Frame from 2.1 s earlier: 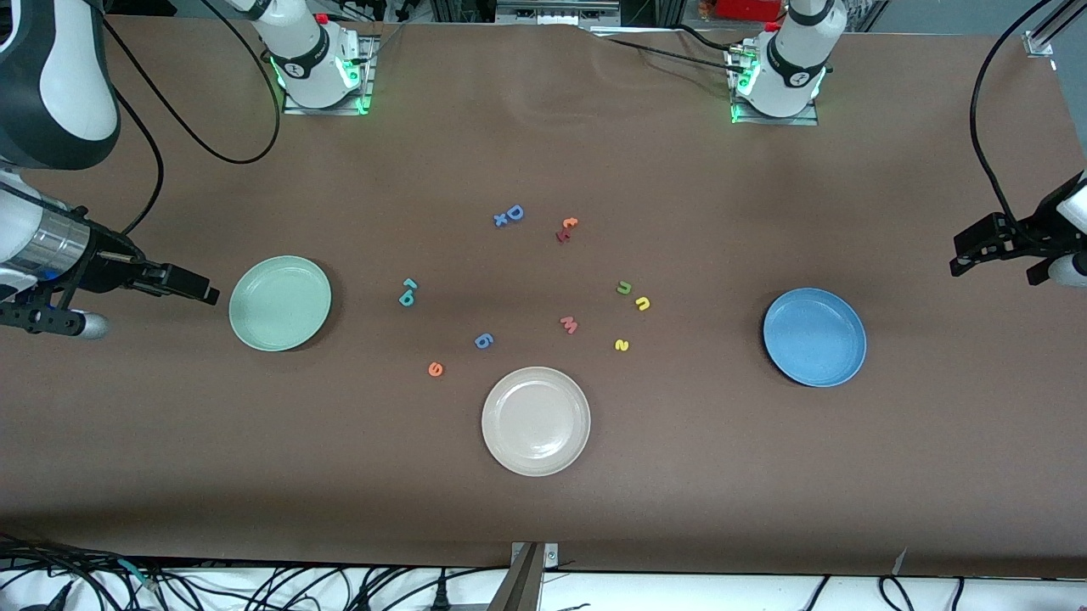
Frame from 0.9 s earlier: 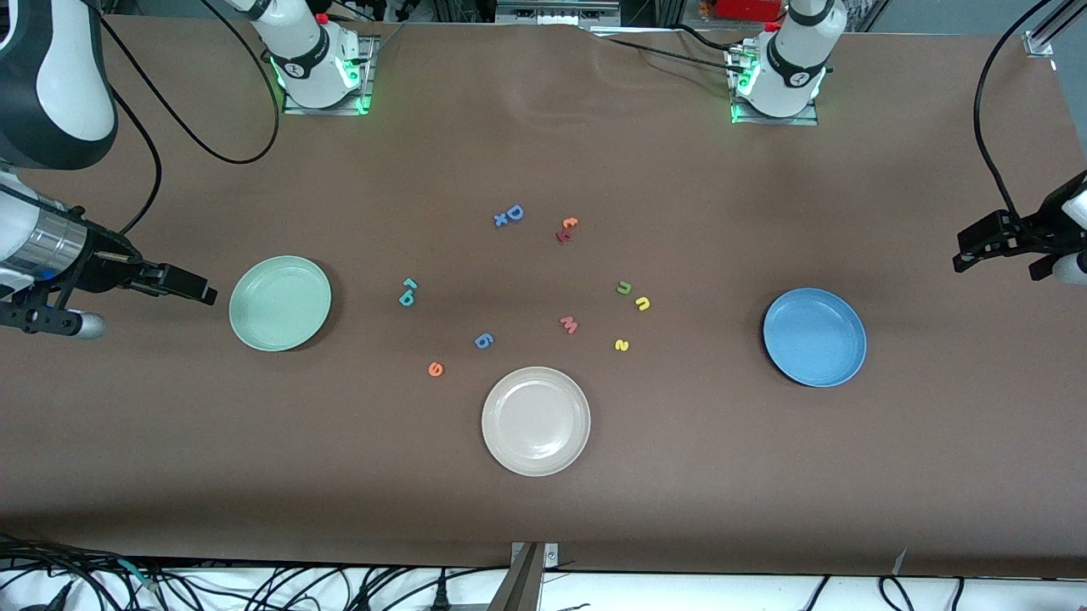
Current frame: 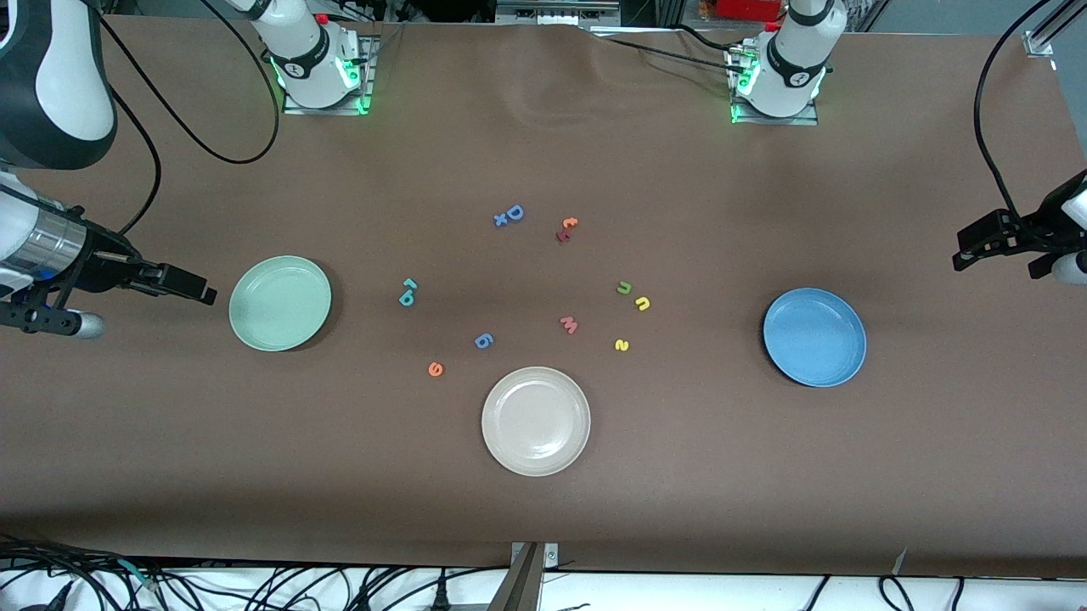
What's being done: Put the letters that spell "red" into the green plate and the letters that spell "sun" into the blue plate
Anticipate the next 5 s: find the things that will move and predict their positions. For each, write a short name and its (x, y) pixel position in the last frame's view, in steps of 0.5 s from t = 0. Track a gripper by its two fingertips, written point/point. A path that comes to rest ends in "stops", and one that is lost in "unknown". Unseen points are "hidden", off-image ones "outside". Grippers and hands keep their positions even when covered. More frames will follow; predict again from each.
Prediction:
robot's right gripper: (163, 292)/(213, 299) (167, 290)/(216, 298) (183, 289)/(233, 296) (197, 286)/(247, 295) (219, 283)/(268, 293) (227, 282)/(276, 292) (232, 281)/(281, 292) (236, 280)/(286, 291) (242, 280)/(291, 292) (253, 279)/(302, 292) (295, 280)/(342, 297)

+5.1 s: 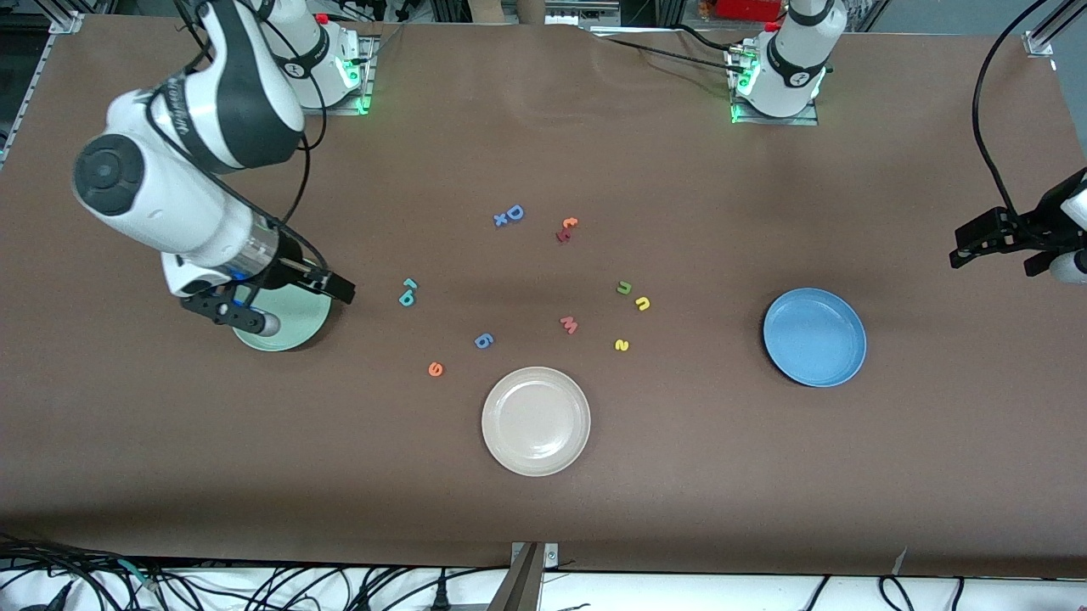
robot's left gripper: (954, 261)/(1023, 268) (932, 263)/(997, 272) (846, 287)/(903, 299) (778, 323)/(828, 335) (725, 330)/(772, 343) (688, 326)/(735, 327) (682, 330)/(729, 324) (679, 318)/(724, 313) (678, 316)/(724, 310) (669, 316)/(714, 312) (639, 311)/(684, 305)
robot's right gripper: (302, 281)/(349, 298) (351, 286)/(395, 301) (371, 291)/(411, 305) (379, 291)/(419, 306) (379, 291)/(419, 306) (380, 288)/(419, 303) (383, 287)/(422, 301) (387, 289)/(420, 302) (390, 292)/(420, 304) (398, 297)/(414, 303) (401, 298)/(413, 302)

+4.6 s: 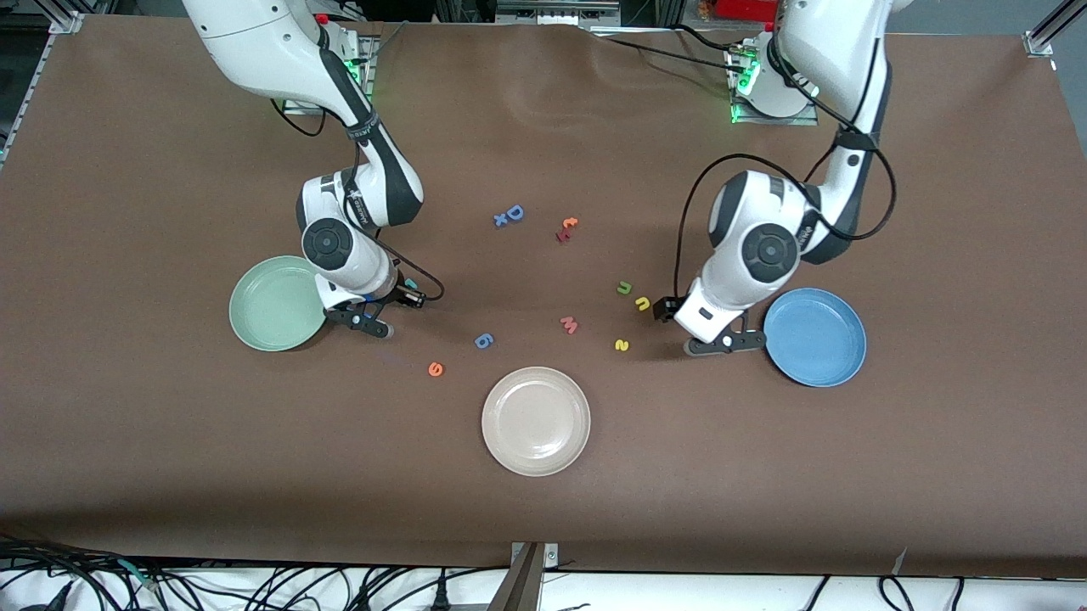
robot's left gripper: (664, 316)/(710, 312) (638, 311)/(683, 305) (637, 315)/(680, 309) (626, 307)/(668, 302) (628, 307)/(670, 301) (628, 306)/(668, 300) (628, 306)/(658, 300) (631, 305)/(652, 301) stops
robot's right gripper: (399, 297)/(414, 303) (401, 298)/(413, 302) (389, 295)/(401, 300) (297, 295)/(311, 299) (259, 295)/(273, 298) (263, 298)/(277, 301) (264, 300)/(298, 307) (299, 282)/(341, 296) (362, 269)/(402, 286) (381, 268)/(419, 283) (388, 270)/(421, 283)

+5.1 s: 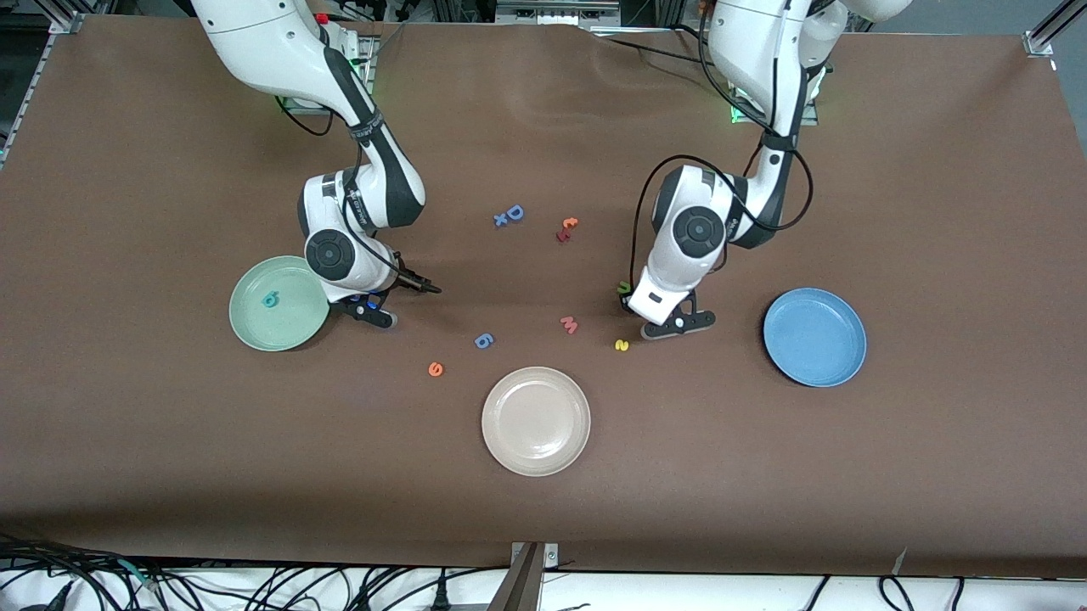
robot's left gripper: (639, 311)/(651, 308) (677, 325)/(691, 323) (743, 322)/(758, 323) (812, 318)/(826, 321) (820, 320)/(834, 322) (820, 329)/(833, 331) (804, 322)/(817, 324) (792, 322)/(832, 327) (759, 332)/(801, 336) (695, 346)/(739, 352) (636, 344)/(679, 356)
robot's right gripper: (390, 271)/(421, 283) (399, 274)/(426, 284) (407, 277)/(421, 283) (407, 277)/(421, 283) (409, 280)/(418, 283) (409, 280)/(418, 283) (411, 287)/(420, 290) stops

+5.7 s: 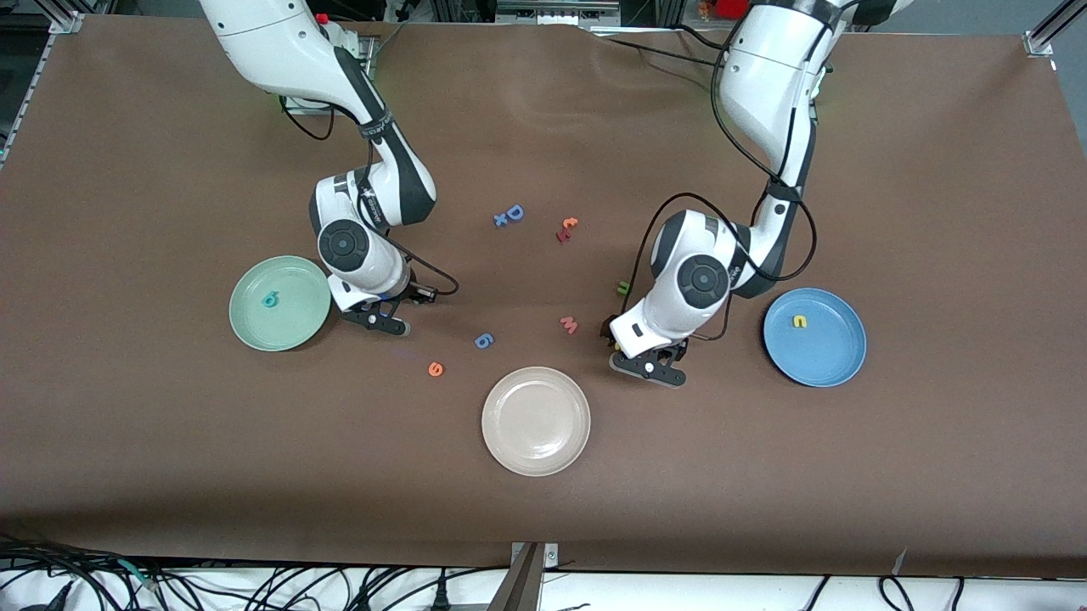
robot's left gripper: (612, 341)/(654, 355) (608, 340)/(652, 351) (599, 337)/(642, 348) (599, 338)/(641, 349) (603, 341)/(632, 347) (605, 342)/(627, 347) (610, 344)/(623, 346) (632, 351)/(645, 353) (706, 354)/(720, 358) (729, 329)/(742, 333) (774, 330)/(787, 334)
robot's right gripper: (410, 294)/(422, 298) (412, 295)/(421, 297) (401, 303)/(411, 306) (385, 321)/(396, 323) (383, 338)/(408, 340) (376, 344)/(407, 347) (381, 345)/(403, 347) (390, 345)/(403, 346) (390, 345)/(398, 345) (314, 325)/(323, 326) (285, 286)/(294, 287)

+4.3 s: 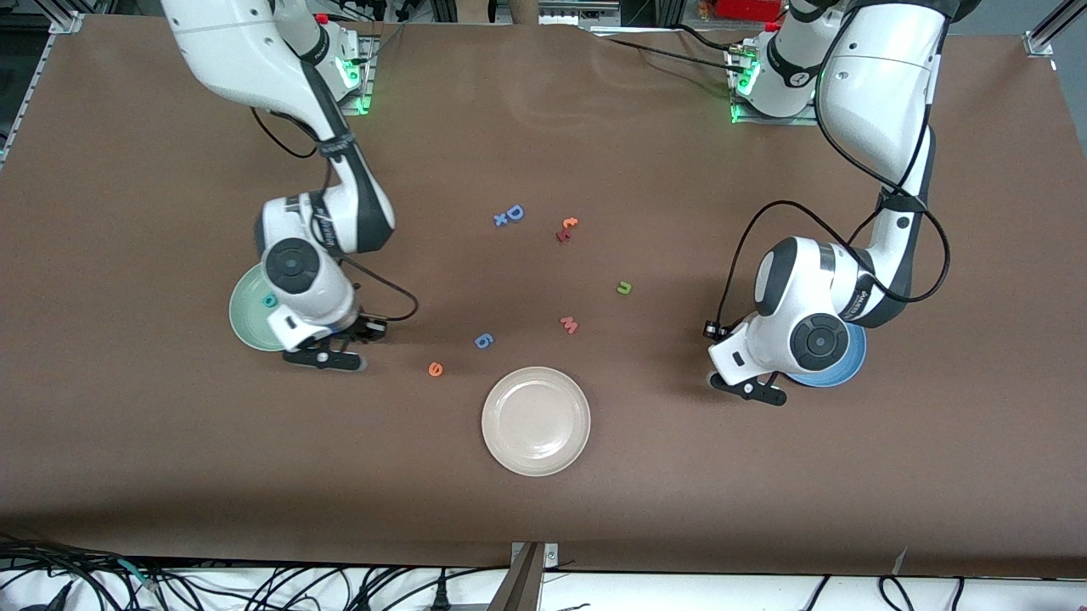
robot's left gripper: (719, 336)/(732, 340) (759, 329)/(772, 333) (782, 329)/(795, 333) (786, 328)/(805, 335) (773, 325)/(816, 338) (723, 323)/(768, 336) (666, 310)/(714, 326) (601, 290)/(647, 306) (611, 289)/(655, 303) (605, 278)/(648, 293) (602, 269)/(643, 284)
robot's right gripper: (358, 338)/(367, 339) (278, 303)/(287, 304) (285, 282)/(296, 283) (287, 297)/(328, 302) (339, 327)/(383, 335) (397, 353)/(439, 359) (419, 355)/(459, 360) (420, 362)/(449, 364) (420, 367)/(449, 369) (422, 368)/(446, 370) (429, 370)/(442, 371)

